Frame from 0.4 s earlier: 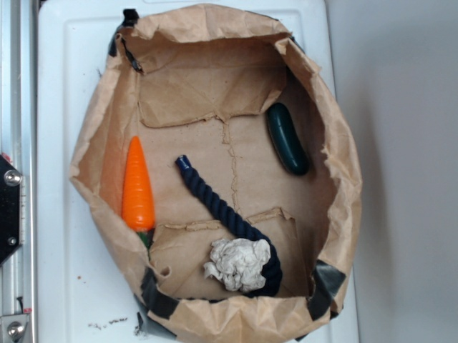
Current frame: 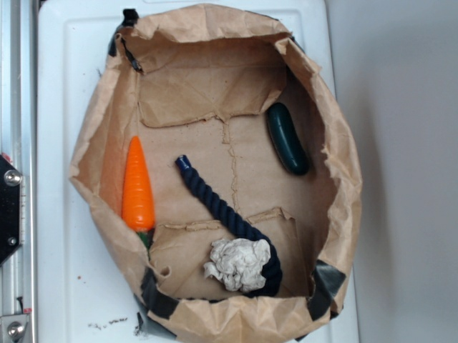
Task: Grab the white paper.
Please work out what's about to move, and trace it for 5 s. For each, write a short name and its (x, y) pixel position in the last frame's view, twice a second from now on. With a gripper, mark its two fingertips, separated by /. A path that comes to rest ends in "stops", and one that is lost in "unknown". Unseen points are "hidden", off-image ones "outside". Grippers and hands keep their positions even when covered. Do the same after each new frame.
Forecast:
black robot gripper: outside outside (145, 141)/(147, 193) (200, 139)/(198, 194) (242, 137)/(230, 191) (225, 142)/(213, 192) (233, 176)/(221, 224) (242, 209)/(229, 257) (245, 226)/(231, 271) (248, 239)/(232, 280) (249, 247)/(233, 286)

